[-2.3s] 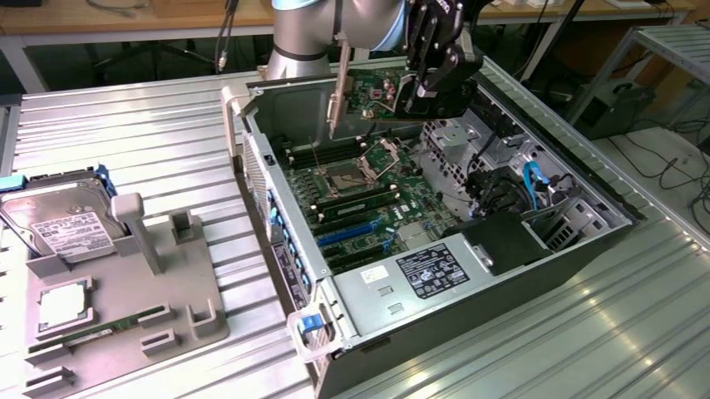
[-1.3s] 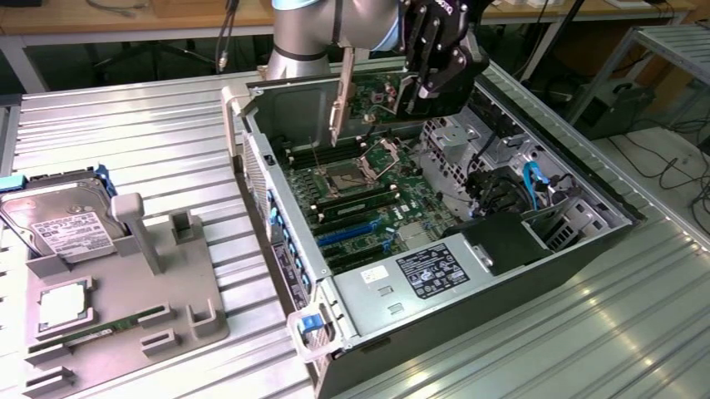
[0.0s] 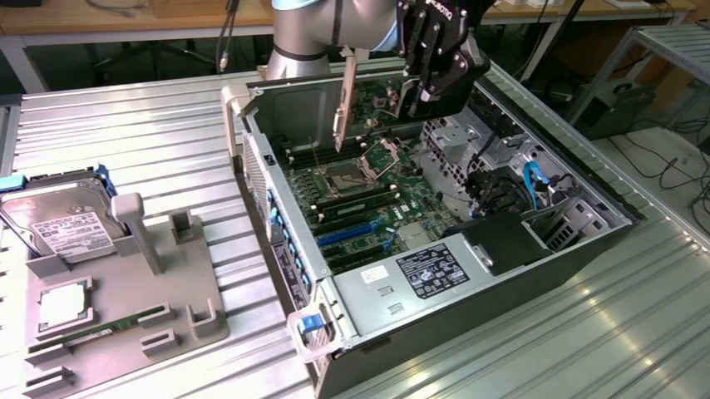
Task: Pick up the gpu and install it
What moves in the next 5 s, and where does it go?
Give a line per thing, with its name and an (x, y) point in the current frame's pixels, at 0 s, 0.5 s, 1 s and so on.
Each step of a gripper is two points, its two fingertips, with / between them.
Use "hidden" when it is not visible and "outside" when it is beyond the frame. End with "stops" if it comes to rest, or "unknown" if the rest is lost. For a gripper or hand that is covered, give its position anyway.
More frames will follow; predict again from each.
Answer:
green graphics card with black cooler: (403, 99) (403, 100) (402, 103) (402, 106) (401, 109) (400, 112) (399, 115) (398, 117) (396, 121) (395, 124) (394, 127)
gripper: (409, 103)/(417, 112) (409, 103)/(417, 113) (408, 106)/(416, 116) (407, 109)/(415, 119) (406, 112)/(414, 122) (405, 115)/(413, 125) (405, 118)/(412, 127) (404, 120)/(411, 130) (403, 123)/(410, 133) (402, 127)/(409, 136) (401, 129)/(408, 139)

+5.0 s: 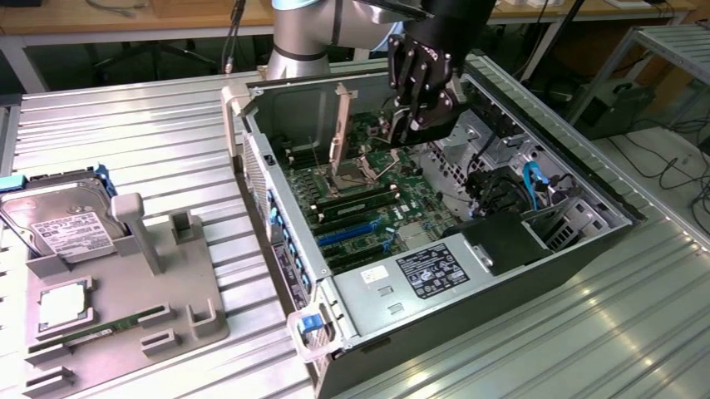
green graphics card with black cooler: (394, 127) (393, 130) (392, 132) (390, 135) (389, 137) (388, 140) (387, 142) (386, 146) (384, 147) (383, 150) (381, 152)
gripper: (401, 129)/(408, 139) (400, 132)/(407, 141) (399, 134)/(406, 144) (398, 137)/(404, 147) (396, 139)/(403, 149) (395, 141)/(402, 151) (394, 144)/(401, 153) (393, 146)/(400, 156) (391, 148)/(398, 158) stops

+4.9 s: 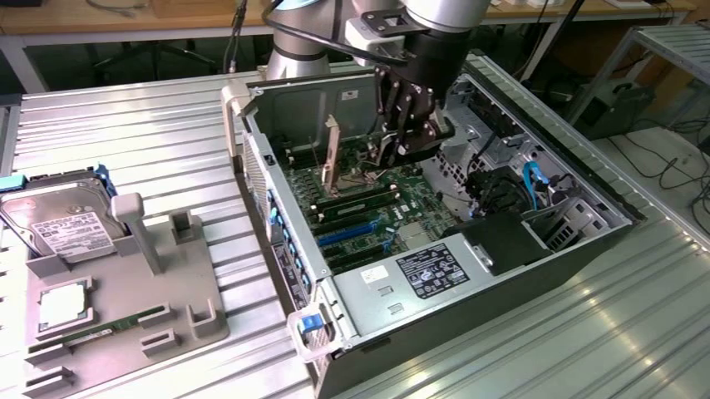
green graphics card with black cooler: (382, 152) (380, 154) (380, 155) (379, 156) (378, 158) (377, 161) (376, 164) (374, 167) (371, 171) (370, 173) (367, 176)
gripper: (389, 152)/(396, 161) (388, 154)/(395, 163) (387, 155)/(394, 165) (387, 157)/(393, 166) (386, 158)/(393, 168) (386, 160)/(392, 169) (384, 163)/(390, 173) (383, 166)/(389, 175) (380, 171)/(387, 180) (378, 173)/(384, 183) (373, 177)/(379, 186)

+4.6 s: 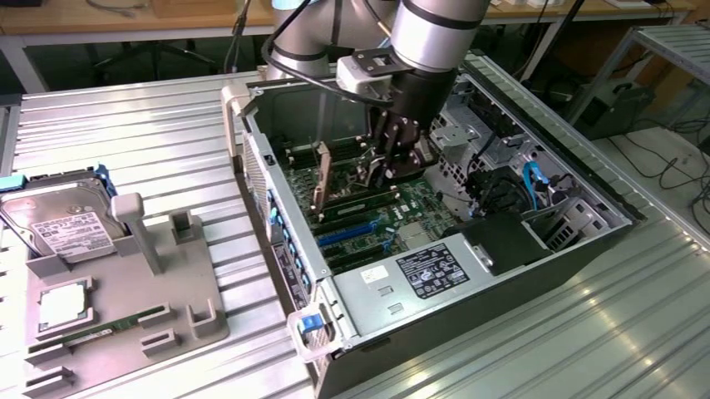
green graphics card with black cooler: (369, 173) (367, 176) (365, 180) (364, 183) (362, 187) (359, 191) (358, 194) (356, 197) (355, 199) stops
gripper: (377, 174)/(384, 183) (373, 177)/(379, 186) (371, 181)/(378, 190) (370, 185)/(376, 194) (370, 188)/(376, 197) (368, 192)/(374, 202) (368, 195)/(374, 205) (368, 200)/(373, 210) (365, 202)/(371, 212) stops

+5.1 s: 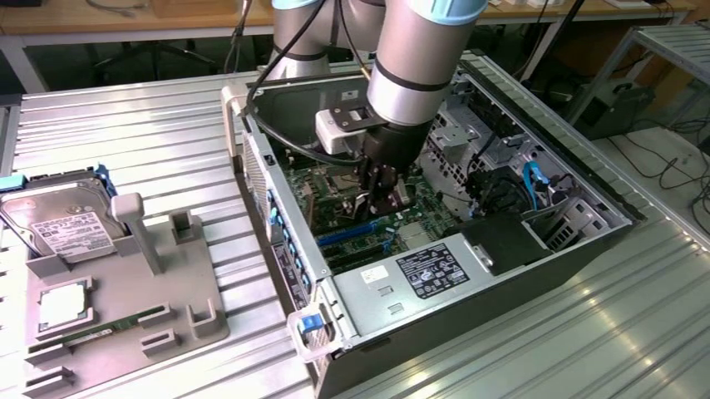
green graphics card with black cooler: (354, 203) (352, 206) (350, 210) (348, 213) stops
gripper: (365, 206)/(370, 216) (360, 211)/(365, 221) (353, 217)/(358, 227) (349, 222)/(354, 232) stops

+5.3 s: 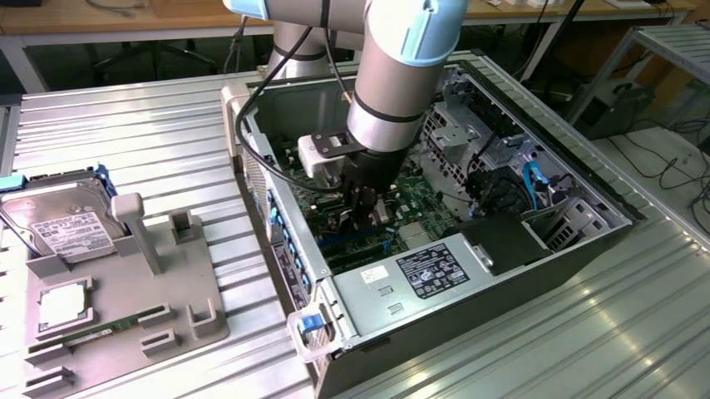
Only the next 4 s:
gripper: (348, 221)/(353, 231) (348, 221)/(353, 231) (348, 224)/(352, 233) (347, 225)/(352, 235) (347, 225)/(352, 235) (347, 220)/(354, 233) (350, 203)/(357, 217) (351, 194)/(359, 208) (353, 197)/(357, 205)

